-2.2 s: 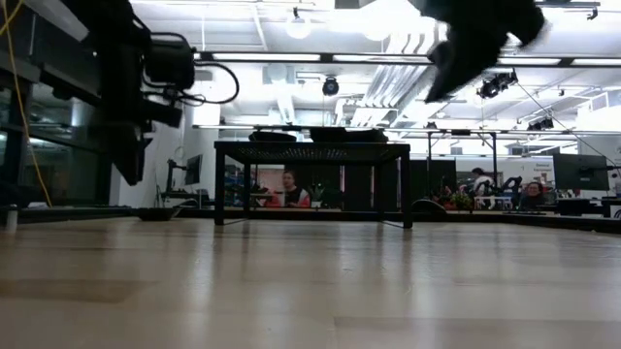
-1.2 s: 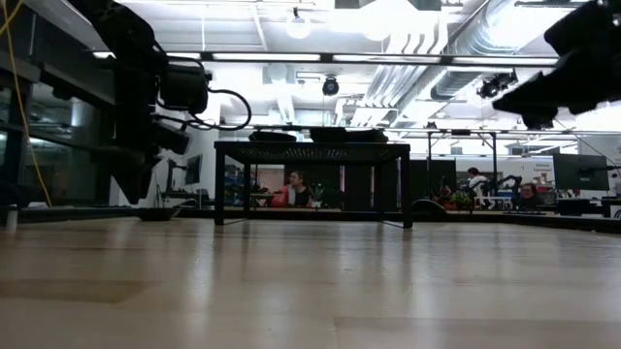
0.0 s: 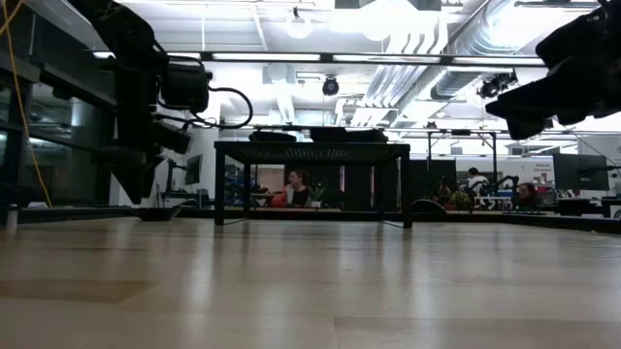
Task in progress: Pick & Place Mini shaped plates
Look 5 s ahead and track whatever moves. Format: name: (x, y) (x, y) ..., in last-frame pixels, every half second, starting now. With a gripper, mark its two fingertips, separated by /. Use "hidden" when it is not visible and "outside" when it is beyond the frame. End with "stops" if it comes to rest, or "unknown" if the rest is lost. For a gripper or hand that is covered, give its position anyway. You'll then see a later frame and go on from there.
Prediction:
robot's left gripper: (145, 197)/(136, 203) (138, 206)/(132, 212) (142, 204)/(135, 211) (124, 210)/(115, 216) (127, 211)/(118, 218) (136, 209)/(130, 214) (139, 210)/(131, 214) (153, 204)/(145, 208) (159, 203)/(150, 207) (160, 204)/(146, 209) (166, 202)/(150, 210)

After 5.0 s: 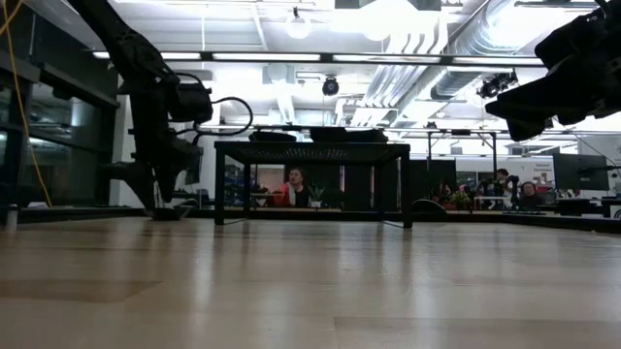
small dark shaped plate: (167, 213) (167, 213) (167, 213) (167, 213) (163, 213) (153, 212) (153, 193) (166, 165) (187, 133) (216, 98) (242, 85)
robot's left gripper: (166, 202)/(150, 210) (161, 210)/(145, 218) (159, 210)/(147, 216) (157, 211)/(150, 215) (152, 213)/(152, 213) (140, 214)/(140, 214) (141, 190)/(141, 190) (157, 160)/(157, 160) (171, 129)/(171, 129) (197, 98)/(197, 98) (224, 96)/(224, 96)

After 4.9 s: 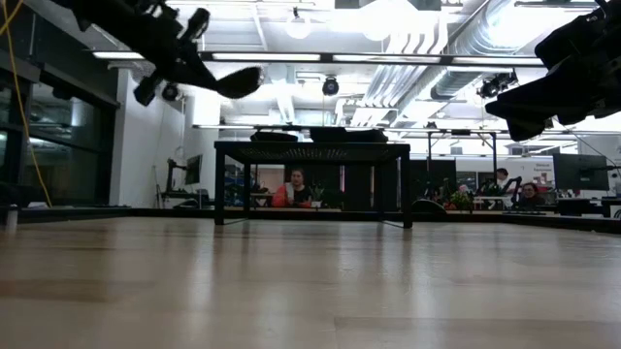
small dark shaped plate: (239, 82) (257, 94) (275, 105) (278, 112) (273, 112) (274, 119) (276, 125) (275, 131) stops
robot's left gripper: (219, 89)/(219, 89) (240, 112)/(240, 112) (258, 110)/(258, 110) (258, 112)/(258, 112) (254, 110)/(254, 110) (255, 117)/(255, 117) (256, 124)/(255, 124) (257, 123)/(252, 126) (269, 115)/(259, 121) (259, 102)/(252, 107) (253, 119)/(252, 119)

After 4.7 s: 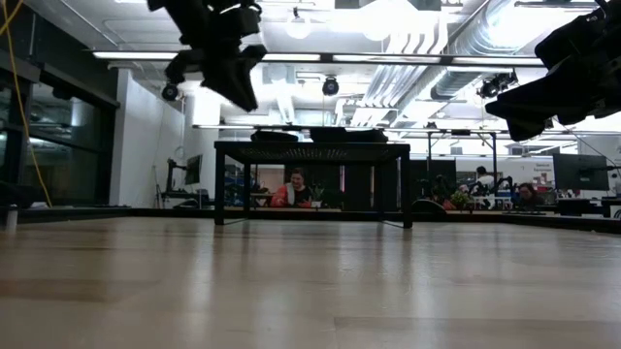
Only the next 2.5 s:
robot's left gripper: (256, 108)/(251, 110) (239, 130)/(239, 130) (188, 116)/(187, 117) (155, 104)/(155, 105) (148, 86)/(148, 86) (149, 87)/(148, 87)

